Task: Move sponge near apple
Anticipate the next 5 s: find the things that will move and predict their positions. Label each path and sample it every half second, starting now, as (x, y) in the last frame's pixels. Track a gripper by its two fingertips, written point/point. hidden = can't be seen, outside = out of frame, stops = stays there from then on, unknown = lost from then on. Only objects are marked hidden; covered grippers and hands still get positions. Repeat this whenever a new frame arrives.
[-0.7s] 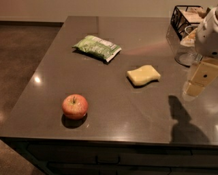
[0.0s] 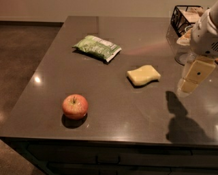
yellow sponge: (143, 75) (143, 75) (143, 75) (143, 75) (143, 75) (140, 78) (131, 81) (121, 86) (114, 94) (110, 97) (109, 98)
robot gripper: (182, 94)/(178, 42) (172, 92)/(170, 46) (163, 90)/(161, 49) (155, 89)/(154, 54) (151, 89)/(151, 62) (148, 88)/(148, 69) (140, 89)/(140, 73) (132, 93)/(131, 78) (124, 102)/(124, 86) (120, 104)/(120, 89) (119, 105)/(119, 90)

